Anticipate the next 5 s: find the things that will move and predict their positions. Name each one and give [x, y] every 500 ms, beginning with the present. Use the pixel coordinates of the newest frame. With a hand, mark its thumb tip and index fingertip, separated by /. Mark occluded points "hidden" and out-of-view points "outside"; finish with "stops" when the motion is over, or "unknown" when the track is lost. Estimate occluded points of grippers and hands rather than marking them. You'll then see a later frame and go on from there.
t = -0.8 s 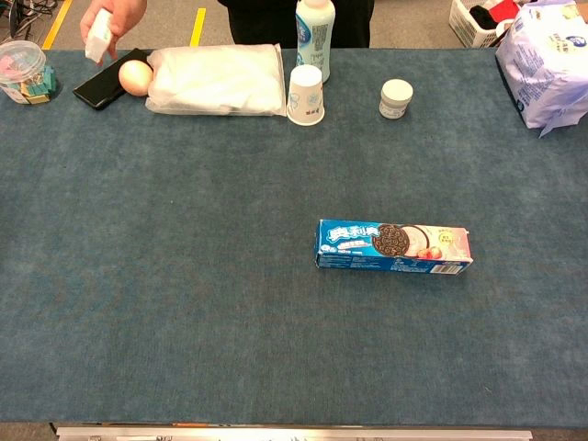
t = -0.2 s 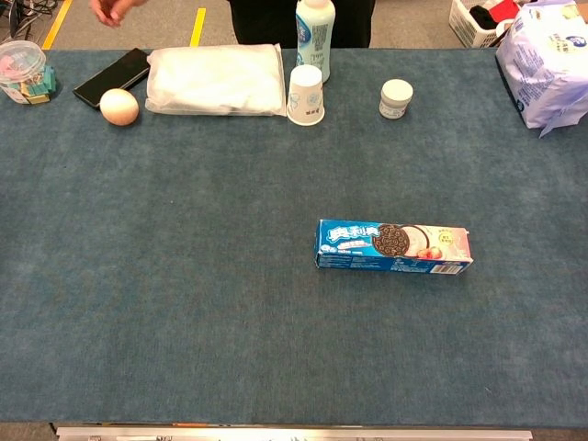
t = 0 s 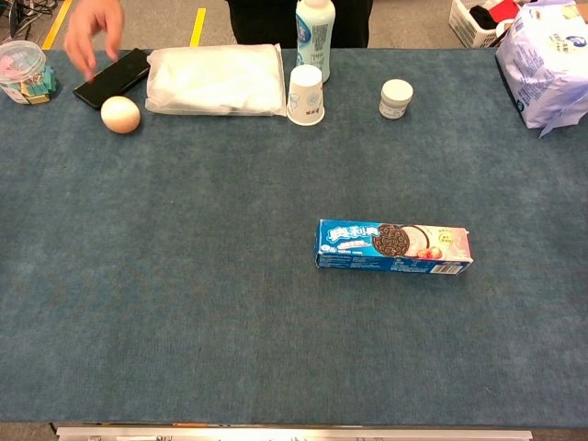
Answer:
egg: [120, 115] [136, 99] [140, 83] [140, 72] [135, 73] [133, 79] [130, 87] [124, 102] [133, 76] [185, 31] [199, 14]
hand (human) on the left: [113, 57]/[90, 78] [148, 84]/[125, 109] [147, 65]/[131, 94] [145, 52]/[134, 79] [141, 50]/[134, 70] outside outside [157, 28]/[147, 40] [151, 46]/[140, 68] [197, 20]/[176, 41] [206, 12]/[191, 27]
right hand (robot): outside [583, 220]/[586, 158] [573, 238]/[563, 161] [555, 255]/[538, 181] [526, 273]/[512, 222] [497, 288]/[475, 226] [484, 296]/[455, 227] [483, 295]/[459, 241] [485, 300]/[460, 248] [485, 298]/[461, 244] [483, 296]/[461, 241]

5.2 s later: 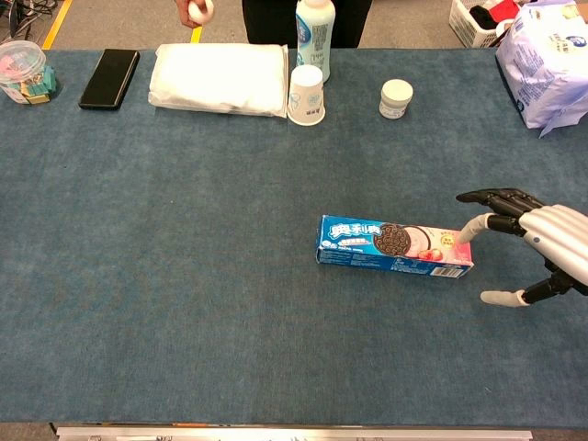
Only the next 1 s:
right hand (robot): [482, 296]/[460, 241] [547, 198]/[551, 142] outside

